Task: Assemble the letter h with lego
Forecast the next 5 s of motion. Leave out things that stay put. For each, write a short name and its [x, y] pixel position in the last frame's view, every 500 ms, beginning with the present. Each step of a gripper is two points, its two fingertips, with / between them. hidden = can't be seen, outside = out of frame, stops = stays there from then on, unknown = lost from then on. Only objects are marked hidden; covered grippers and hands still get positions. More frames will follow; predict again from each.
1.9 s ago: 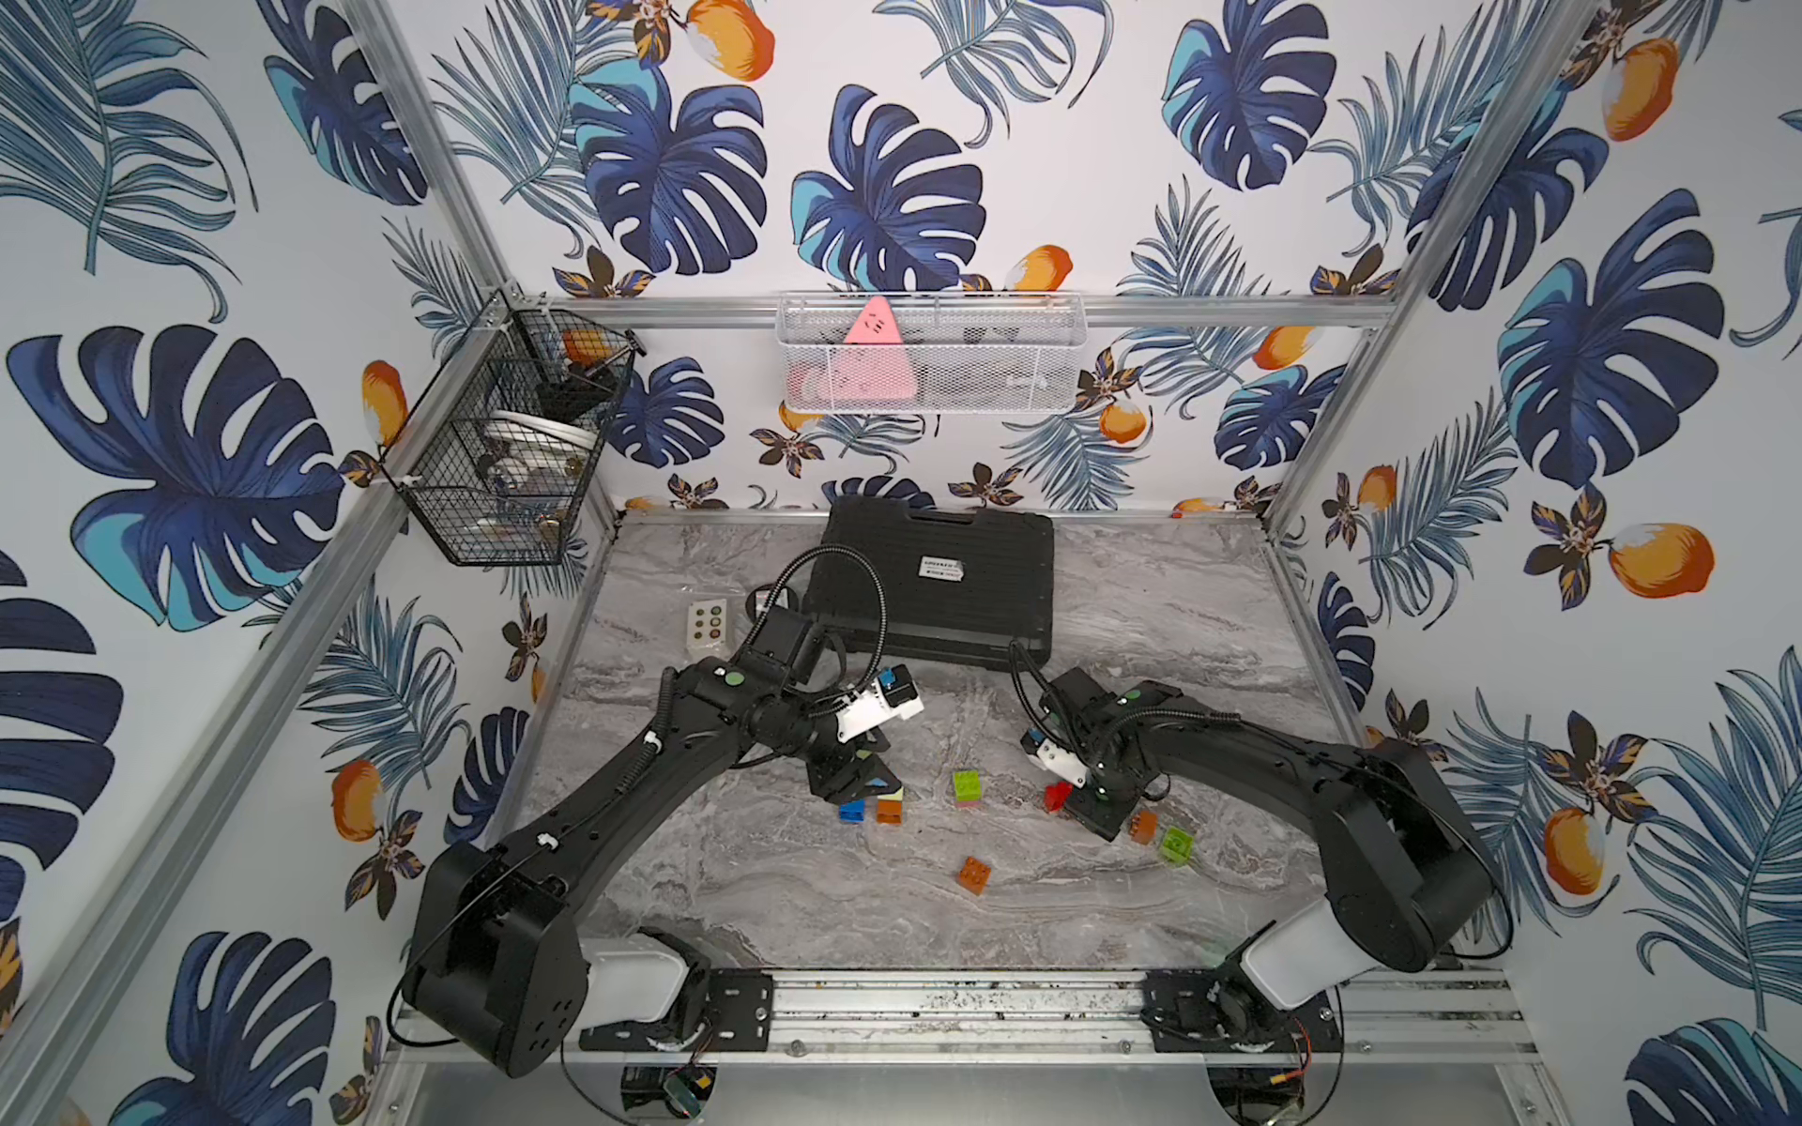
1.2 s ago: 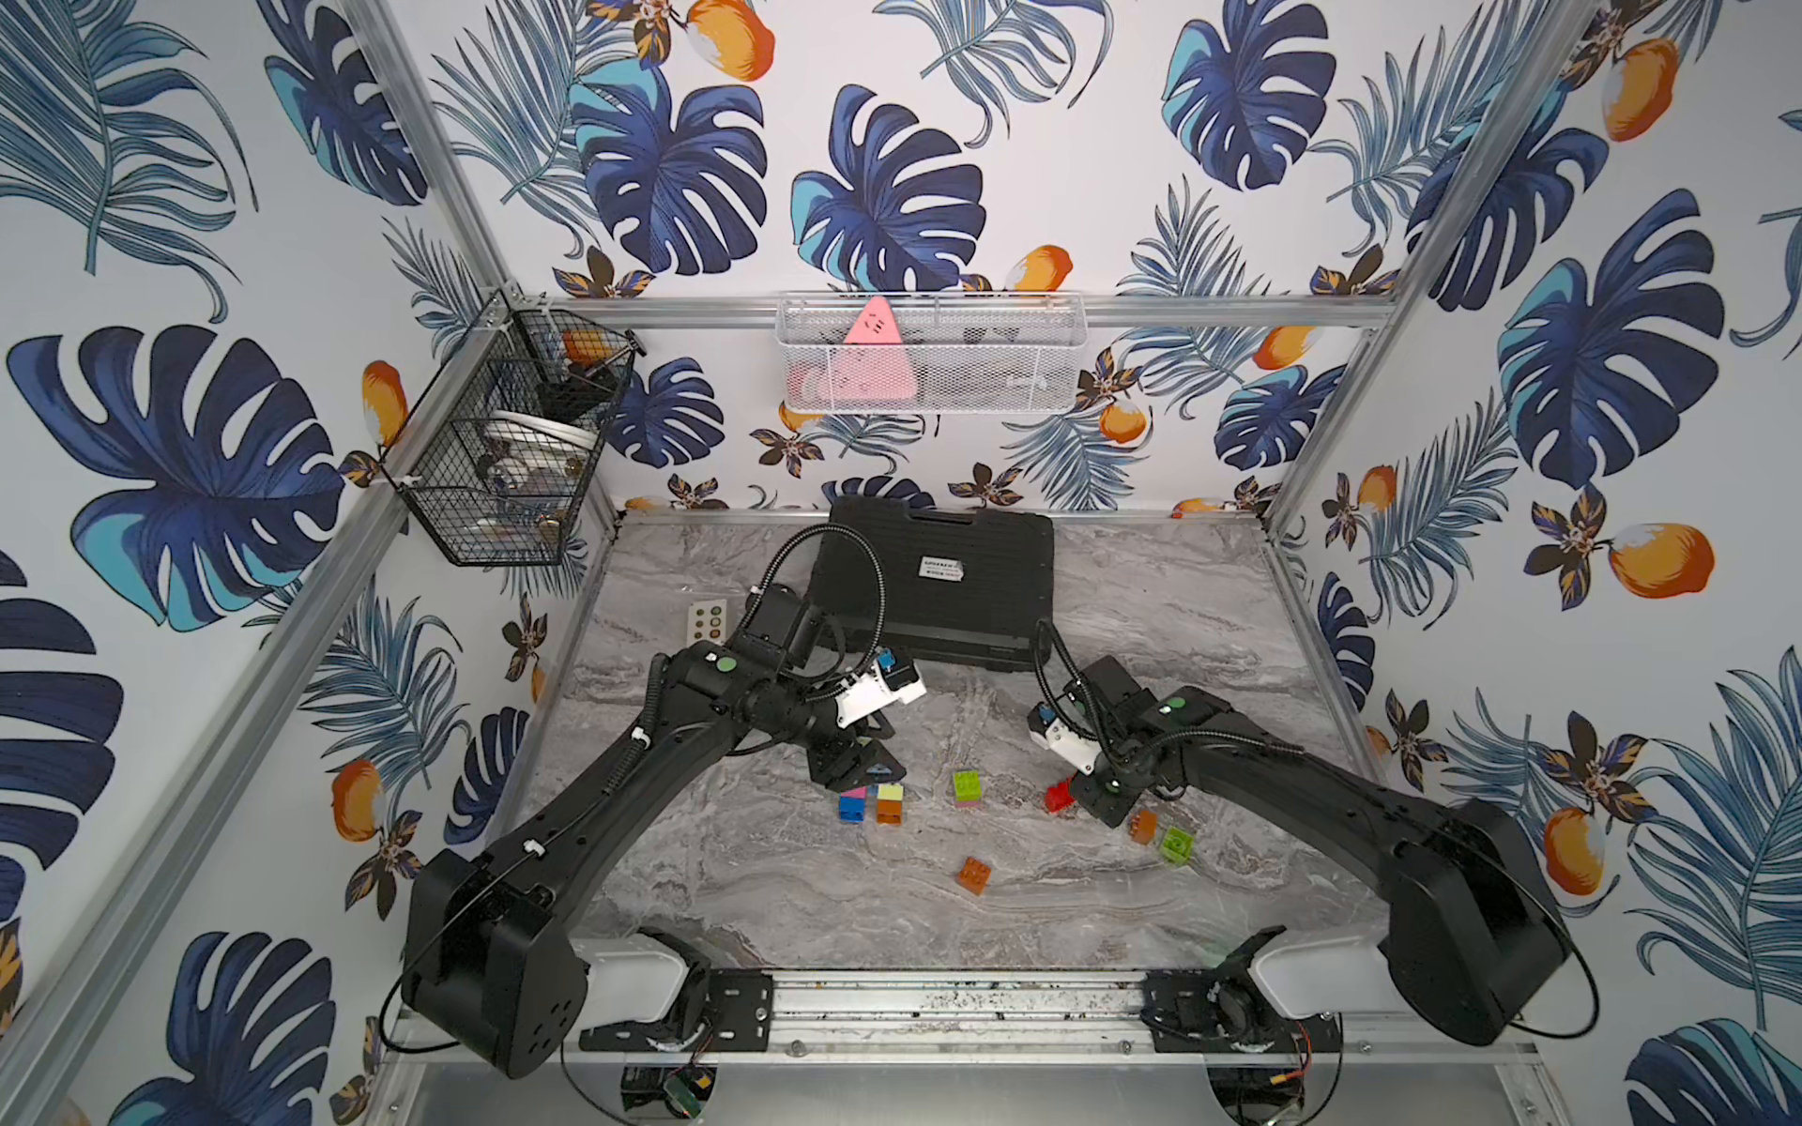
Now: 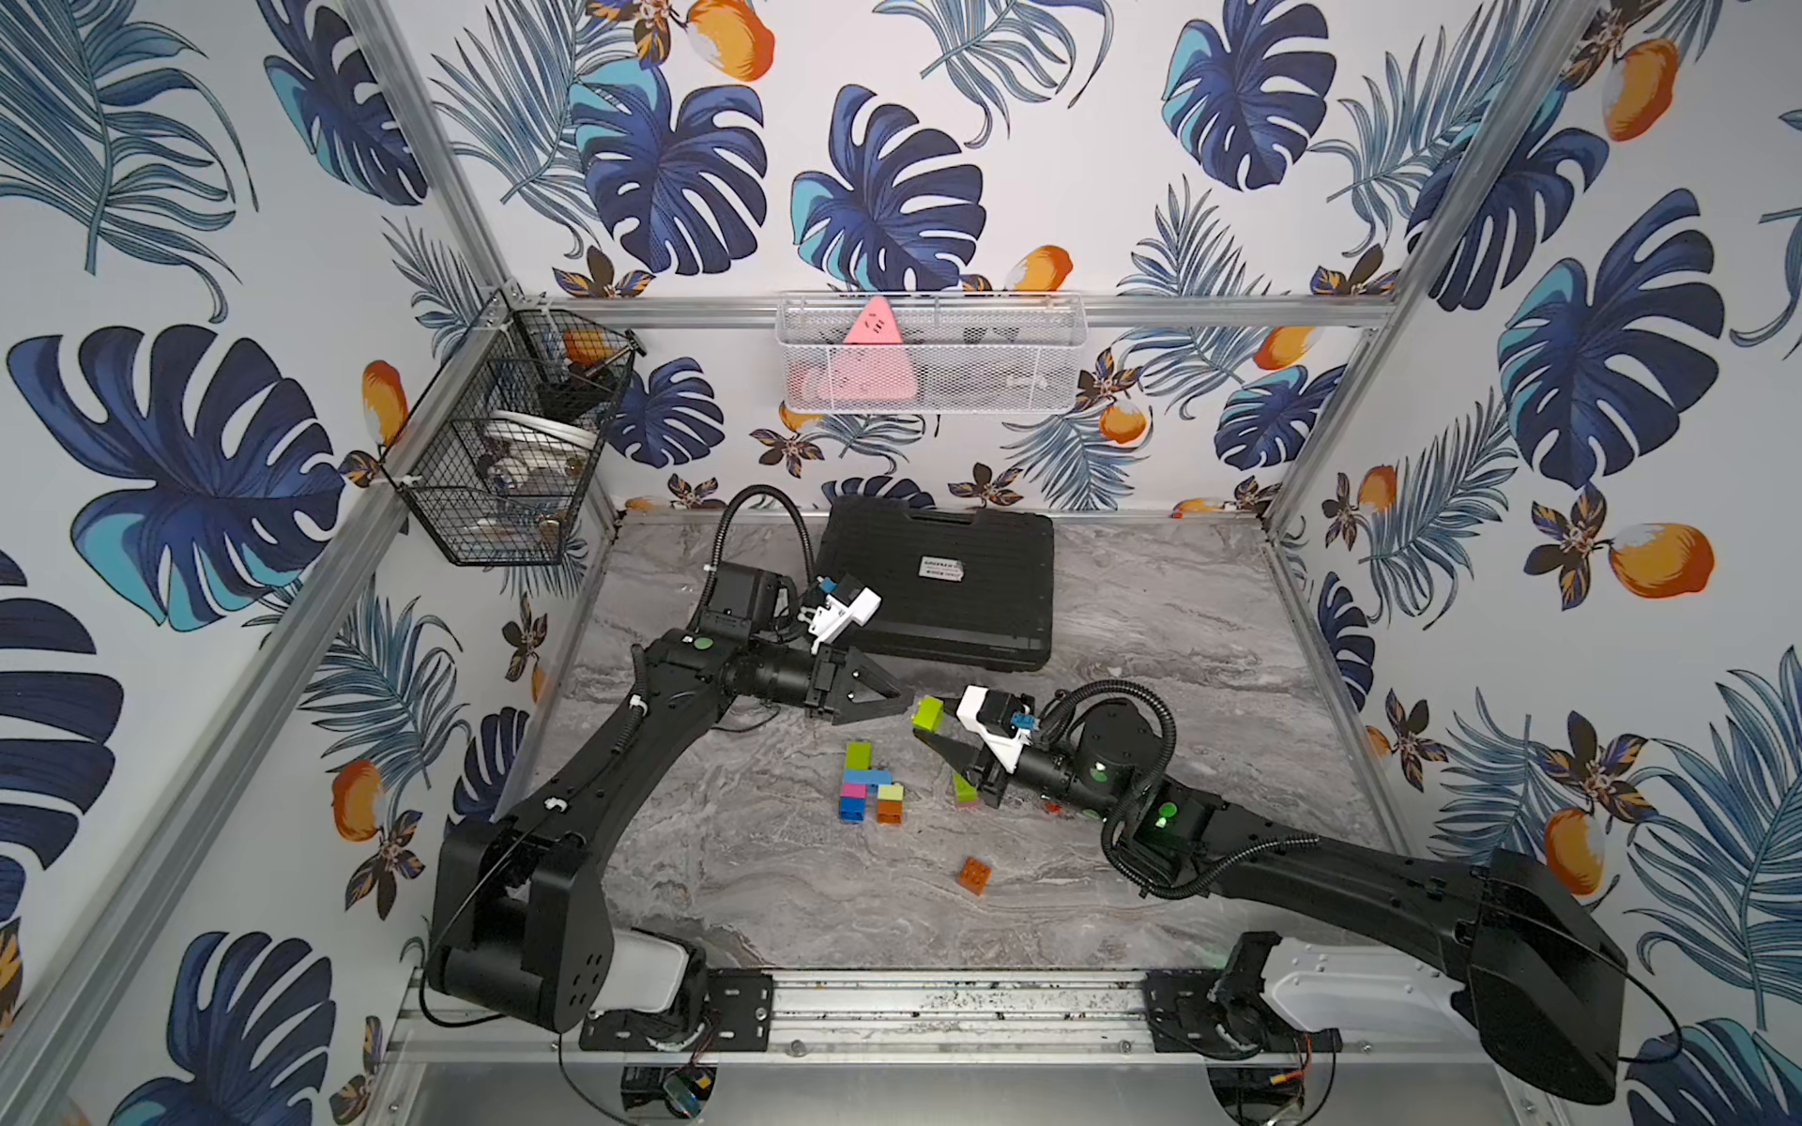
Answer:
lime green square brick: [926, 712] [918, 701] [921, 698] [942, 755] [974, 842] hidden hidden hidden hidden hidden hidden
left gripper: [901, 687]/[907, 709] [915, 695]/[912, 712] [921, 701]/[915, 712] [944, 755]/[936, 772] [983, 845]/[966, 867] [993, 871]/[968, 893] [989, 865]/[963, 887] [999, 833]/[973, 858] [1013, 844]/[987, 869] [1022, 839]/[997, 865] [983, 782]/[960, 811]
right gripper: [918, 732]/[932, 712] [904, 723]/[924, 704] [895, 735]/[938, 698] [985, 761]/[1024, 692] [1083, 746]/[1102, 706] [1116, 764]/[1138, 728] [1115, 766]/[1138, 729] [1110, 774]/[1130, 742] [1133, 777]/[1150, 748] [1138, 782]/[1157, 752] [1101, 796]/[1118, 758]

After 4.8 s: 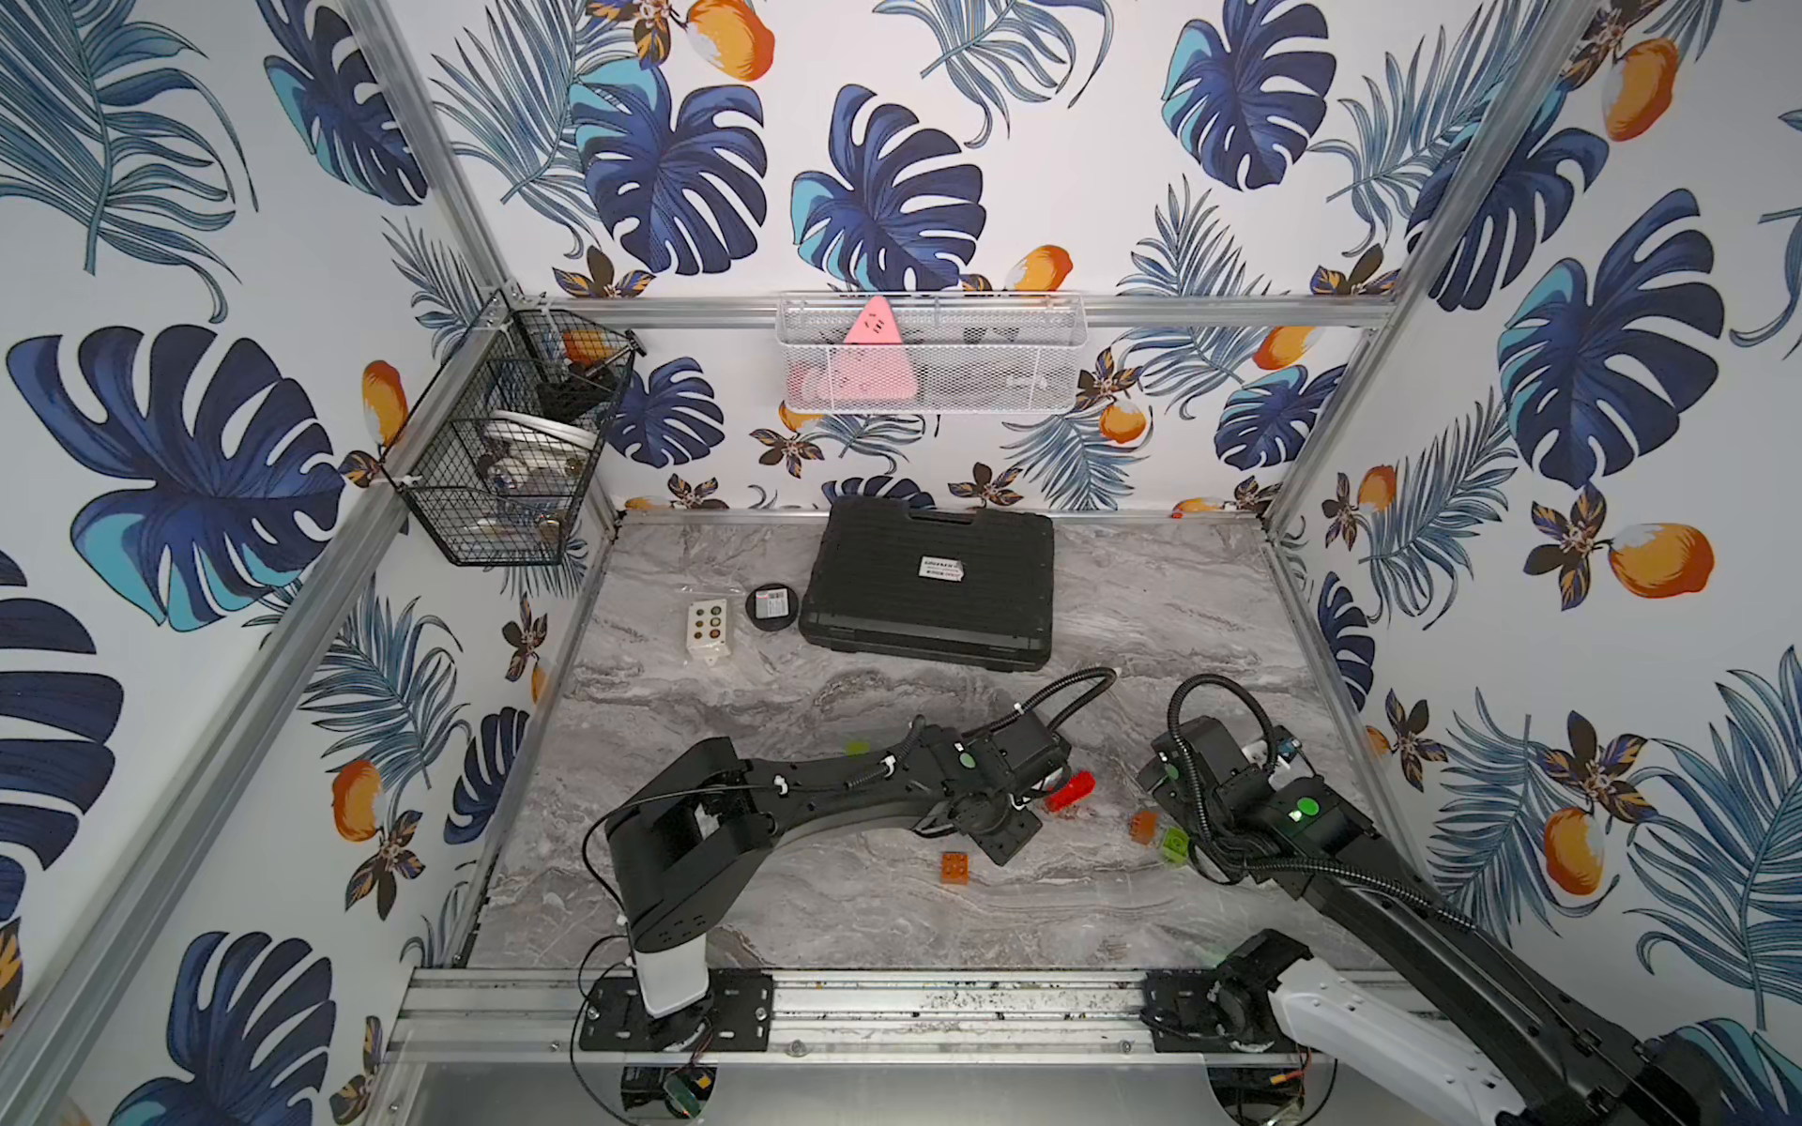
left gripper: [1028, 836]/[1002, 861] [917, 701]/[897, 735] [749, 662]/[746, 698] [745, 666]/[742, 704] [741, 670]/[738, 709] [737, 669]/[735, 709] [734, 668]/[731, 709] stops
right gripper: [1140, 785]/[1160, 754] [1043, 812]/[1054, 762] [924, 856]/[977, 870] [925, 863]/[976, 878] [926, 869]/[974, 886] [955, 849]/[997, 867] [985, 826]/[1022, 845] [1003, 813]/[1038, 832] [998, 818]/[1034, 838] [1001, 828]/[1035, 848] [1001, 803]/[1036, 823]

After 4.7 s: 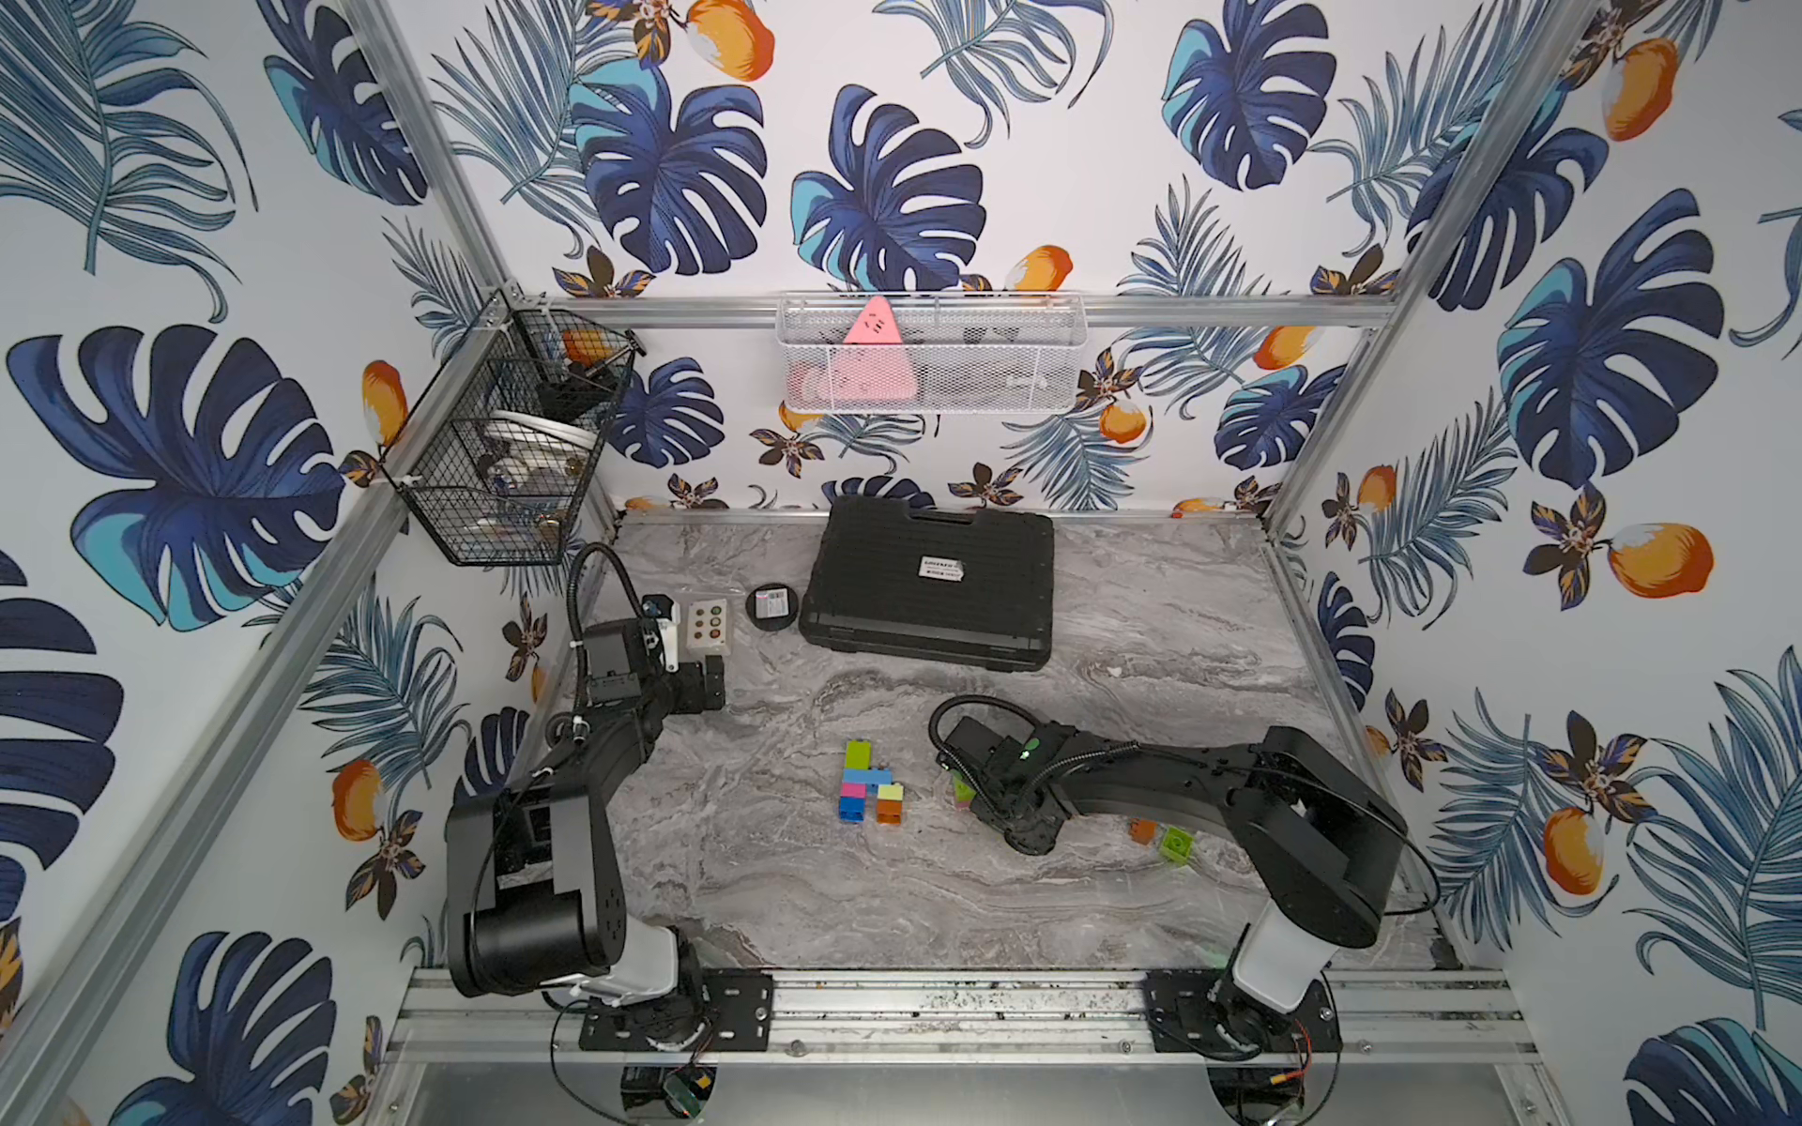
orange square brick: [1143, 825] [1143, 825] [1143, 825] [1131, 826] [1070, 830] [1009, 835] [950, 835] stops
right gripper: [1005, 833]/[1036, 853] [997, 777]/[1036, 797] [1059, 786]/[1103, 814] [1099, 797]/[1144, 827] [1045, 815]/[1081, 825] [992, 833]/[1017, 823] [938, 842]/[956, 816] [947, 836]/[962, 808] [1030, 820]/[1045, 779] [1134, 814]/[1187, 862] [1132, 824]/[1179, 861]

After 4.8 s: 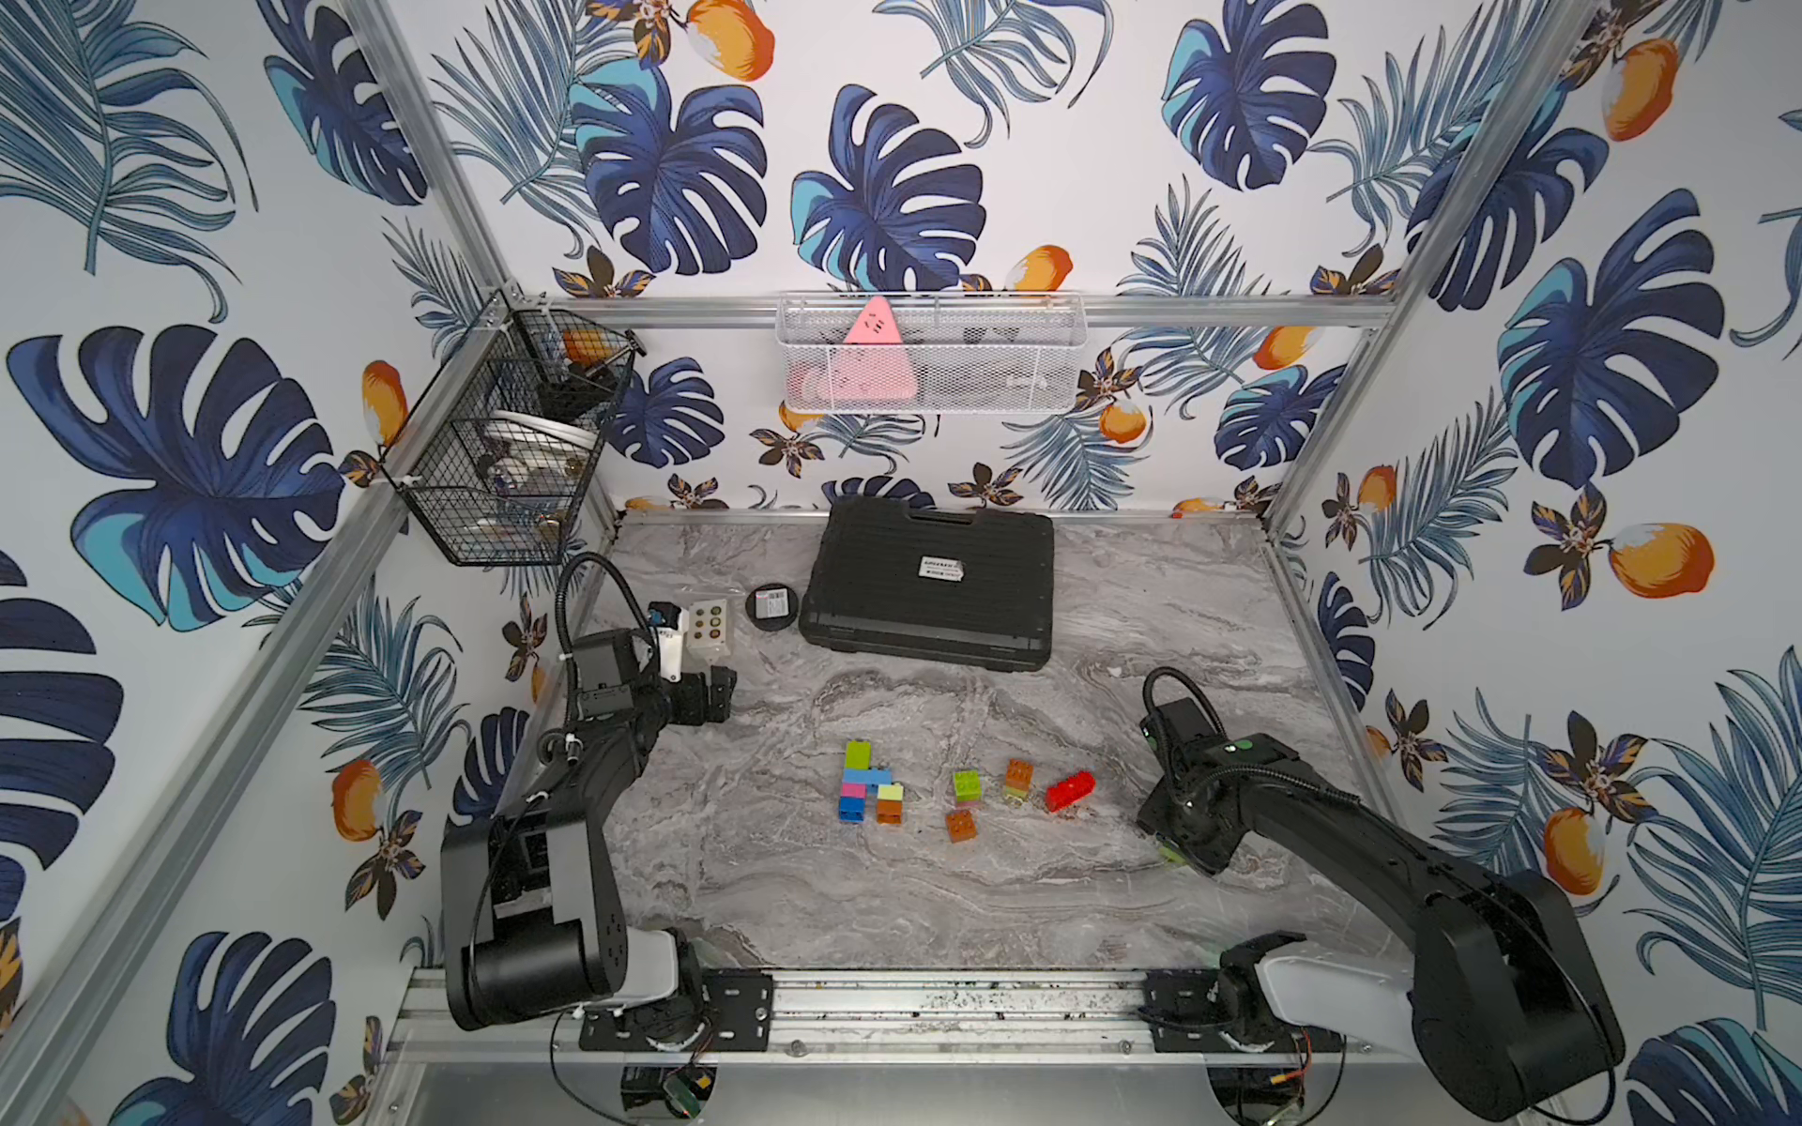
lime green square brick: [1177, 842] hidden hidden hidden [978, 848] [970, 834] [945, 815] [926, 793] [919, 771] [921, 758] [935, 797]
left gripper: [735, 676]/[724, 718] [746, 678]/[732, 723] [744, 678]/[730, 723] [743, 678]/[729, 723] [743, 678]/[729, 723] [771, 685]/[756, 738] [840, 703]/[823, 776] [886, 709]/[879, 786] [915, 736]/[913, 784] [930, 753]/[929, 780] [943, 794]/[943, 819]
right gripper: [1146, 828]/[1194, 867] [1112, 819]/[1157, 853] [1012, 854]/[1052, 864] [962, 871]/[986, 855] [979, 861]/[986, 831] [974, 848]/[982, 821] [952, 827]/[958, 804] [935, 804]/[939, 783] [927, 785]/[932, 766] [931, 790]/[939, 760] [1022, 791]/[1002, 752]

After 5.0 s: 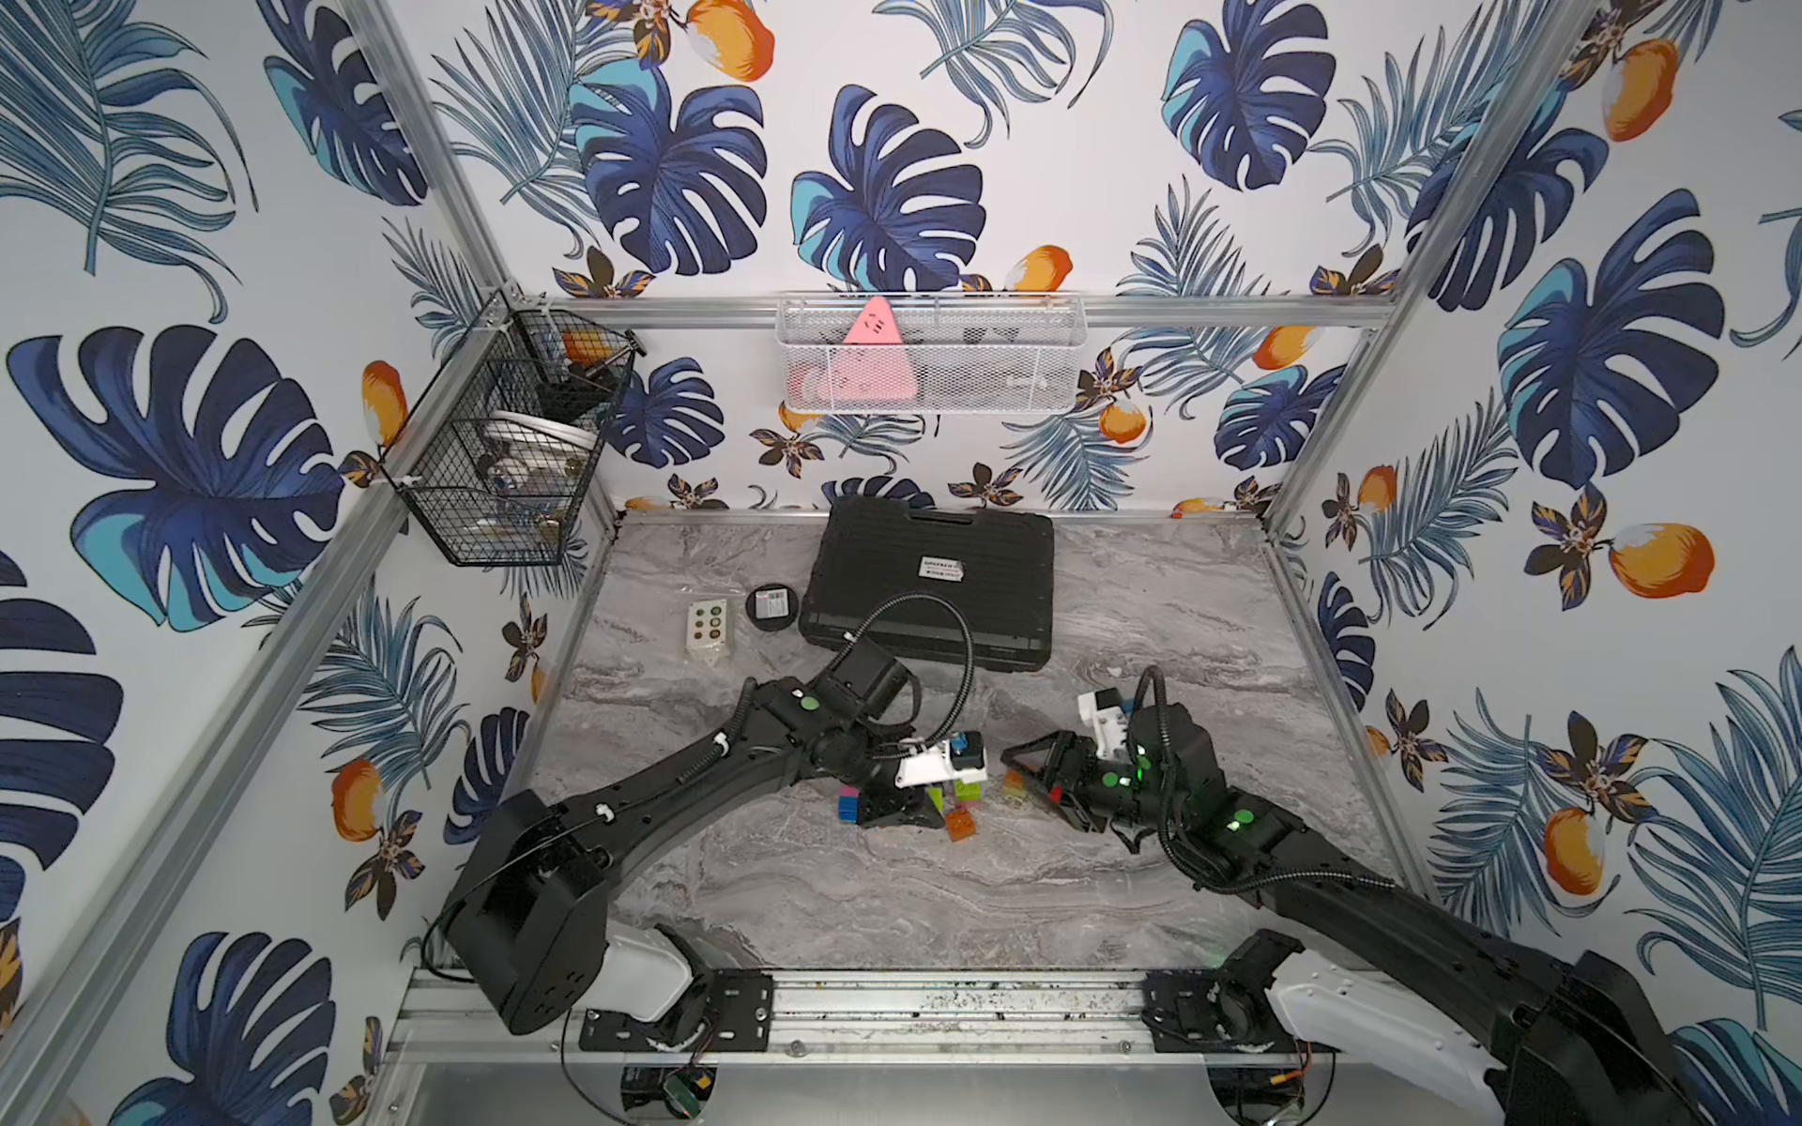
lime green square brick: [935, 797] hidden hidden hidden [938, 878] [938, 878] [938, 878] hidden hidden [963, 816] [969, 804]
left gripper: [943, 794]/[943, 819] [941, 881]/[923, 901] [919, 859]/[892, 880] [895, 821]/[860, 843] [857, 772]/[818, 798] [778, 692]/[752, 733] [759, 680]/[742, 726] stops
right gripper: [1022, 791]/[1002, 752] [1129, 798]/[1107, 767] [1109, 807]/[1100, 771] [1070, 815]/[1075, 774] [1013, 830]/[1036, 798] [908, 863]/[958, 886] [911, 869]/[960, 893] [914, 854]/[964, 872] [939, 824]/[984, 824] [939, 822]/[984, 818] [944, 810]/[989, 805]

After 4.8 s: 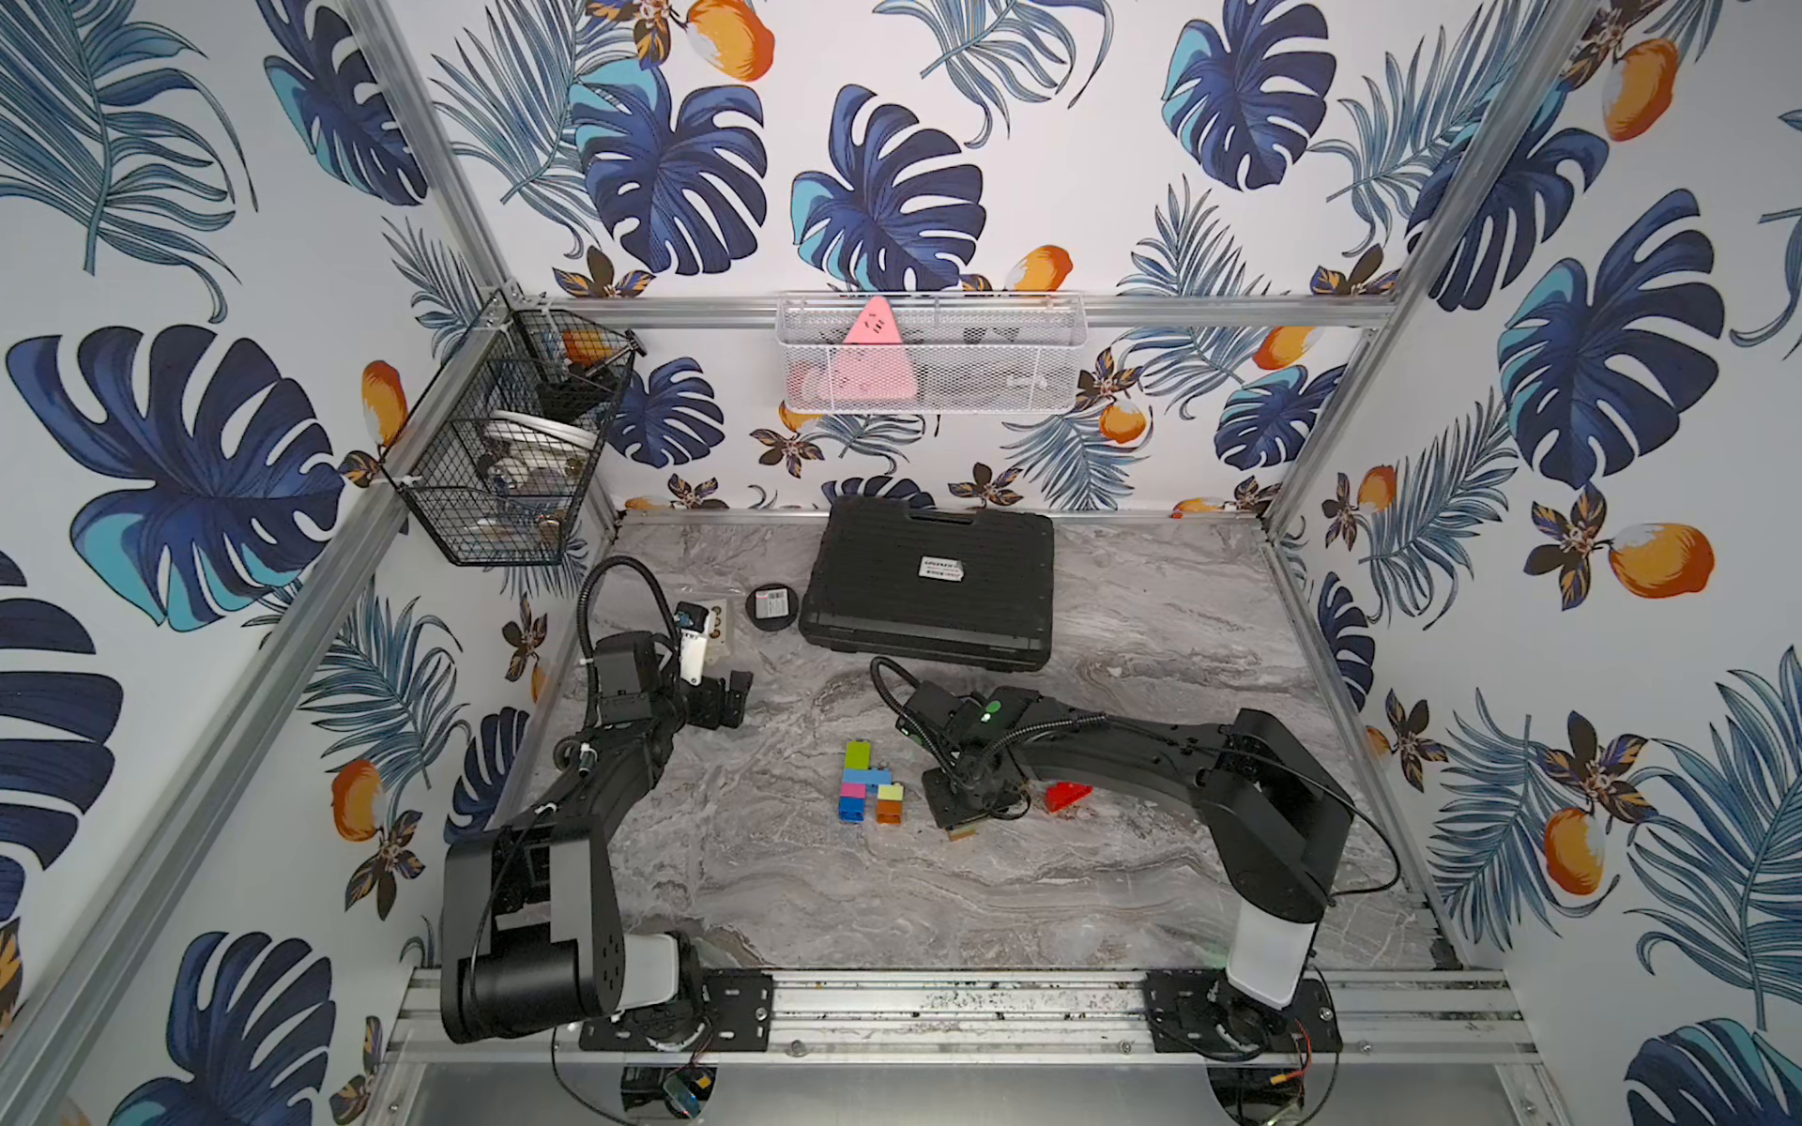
orange square brick: [960, 825] [975, 795] [990, 764] [1003, 741] [1005, 745] [1005, 746] [1005, 746] [1005, 746] hidden hidden hidden
lime green square brick: [963, 816] [977, 786] [991, 756] [1002, 732] hidden [1005, 738] [1005, 738] [1005, 738] hidden hidden hidden
long red brick: [1067, 791] [1067, 791] [1067, 791] [1067, 791] [1067, 791] [1067, 791] [1067, 791] [1076, 798] [1030, 818] [953, 854] [951, 859]
right gripper: [938, 822]/[983, 816] [953, 791]/[998, 789] [968, 760]/[1013, 762] [979, 735]/[1026, 741] [977, 737]/[1032, 743] [1024, 733]/[1074, 757] [1045, 750]/[1097, 798] [1063, 779]/[1101, 817] [1020, 803]/[1052, 830] [942, 838]/[971, 849] [935, 842]/[966, 853]

